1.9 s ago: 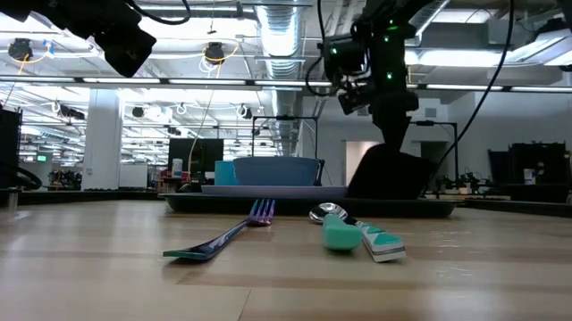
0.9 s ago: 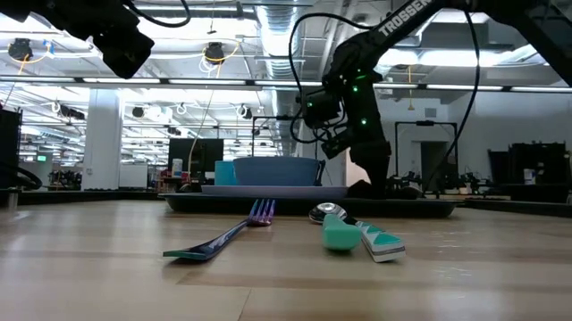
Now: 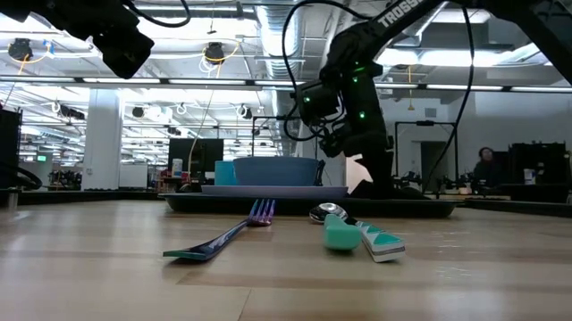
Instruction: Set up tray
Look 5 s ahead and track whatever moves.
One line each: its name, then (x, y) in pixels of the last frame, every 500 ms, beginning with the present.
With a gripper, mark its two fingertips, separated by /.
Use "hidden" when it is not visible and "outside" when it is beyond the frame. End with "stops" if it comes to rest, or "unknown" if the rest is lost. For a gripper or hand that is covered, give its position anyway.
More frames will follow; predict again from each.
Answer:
robot's left gripper: (151, 43)/(137, 26) (151, 43)/(137, 26) (151, 43)/(137, 26) (150, 44)/(137, 27) (151, 44)/(138, 27) (177, 49)/(165, 32) (210, 73)/(200, 56) (160, 8)/outside outside outside outside
robot's right gripper: (384, 196)/(384, 196) (387, 196)/(387, 196) (390, 194)/(388, 193) (332, 124)/(337, 127) (376, 144)/(379, 148) (394, 144)/(400, 148) (384, 86)/(394, 89) (330, 54)/(340, 71) (280, 35)/(291, 46) (236, 56)/(256, 72) (258, 84)/(284, 100)

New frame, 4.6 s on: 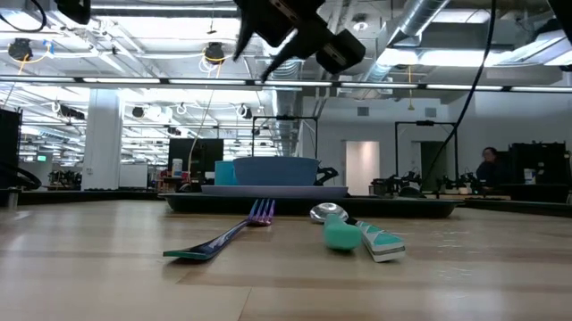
iridescent metal fork: (228, 234) (228, 234) (228, 234) (228, 234) (228, 234) (228, 234) (228, 234) (211, 234) (186, 235) (188, 235) (192, 236)
robot's right gripper: (240, 60)/(262, 77) (259, 83)/(284, 98) (249, 121)/(272, 131) (202, 151)/(227, 163) (216, 154)/(242, 165) (219, 182)/(246, 192) (223, 196)/(250, 205) (224, 205)/(252, 214) (207, 236)/(236, 246) (218, 242)/(248, 250) (222, 241)/(250, 249)

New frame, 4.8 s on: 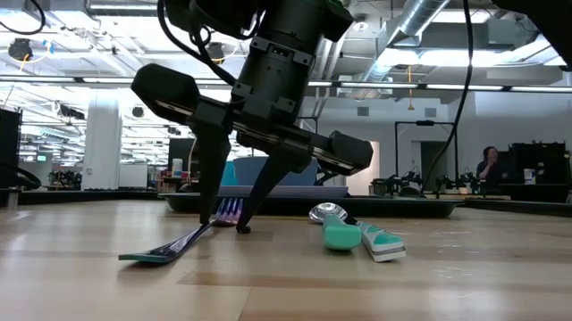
iridescent metal fork: (190, 235) (195, 236) (200, 236) (212, 236) (225, 230) (264, 189) (335, 140) (332, 134) (380, 130) (381, 176) (381, 183)
robot's right gripper: (221, 242)/(249, 249) (229, 243)/(249, 248) (232, 243)/(250, 248) (244, 246)/(246, 246) (228, 226)/(230, 227) (262, 179)/(262, 179) (323, 137)/(323, 137) (313, 135)/(313, 135) (381, 132)/(381, 132) (375, 173)/(375, 173) (378, 182)/(378, 182)

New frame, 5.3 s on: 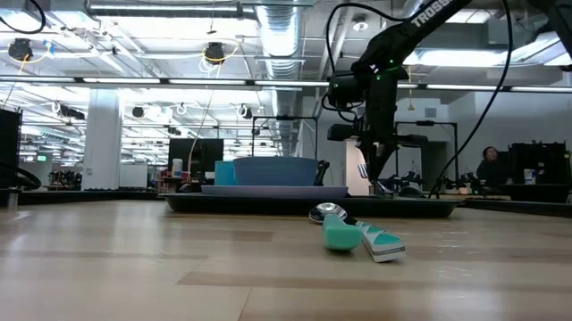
iridescent metal fork: (377, 182) (375, 196) stops
robot's right gripper: (371, 182)/(371, 182) (372, 197)/(372, 197) (371, 199)/(374, 200) (370, 199)/(374, 199) (358, 168)/(363, 168) (309, 129)/(314, 132) (270, 87)/(271, 88) (264, 93)/(271, 99) (286, 117)/(311, 132) (298, 145)/(321, 157) (301, 190)/(330, 201)

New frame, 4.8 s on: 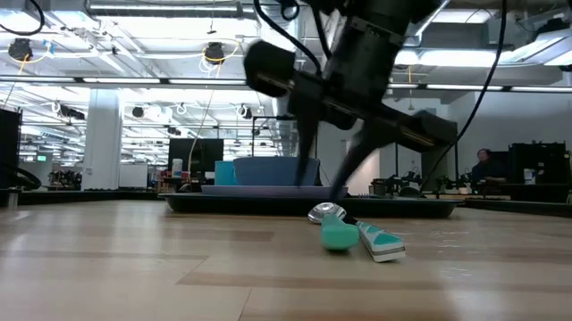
spoon with mint green handle: (335, 226) (335, 226) (334, 227) (330, 229) (325, 230) (322, 231) (322, 230) (334, 222) (351, 189) (376, 131) (374, 122)
robot's right gripper: (299, 186)/(326, 197) (310, 194)/(339, 204) (312, 196)/(340, 205) (310, 221)/(340, 229) (297, 243)/(328, 252) (316, 249)/(326, 252) (307, 237)/(315, 240) (312, 215)/(318, 217) (321, 189)/(327, 190) (350, 136)/(354, 137) (367, 120)/(370, 120)

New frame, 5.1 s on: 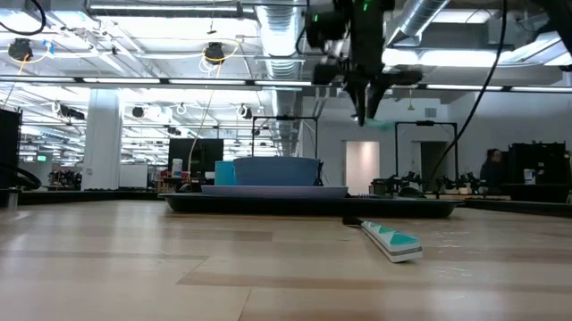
spoon with mint green handle: (373, 123) (368, 157) (363, 184) (361, 190) (365, 198) hidden hidden hidden hidden hidden hidden
blue bowl: (276, 174) (276, 174) (276, 174) (276, 173) (273, 171) (271, 171) (270, 172) (267, 173) stops
robot's right gripper: (364, 126)/(367, 126) (361, 162)/(363, 161) (354, 186)/(357, 186) (356, 192)/(358, 191) (357, 202)/(361, 202) (357, 202)/(360, 202) (355, 202)/(363, 201) (355, 201)/(364, 200) (355, 172)/(364, 172) (347, 102)/(357, 104) (314, 139)/(336, 145)

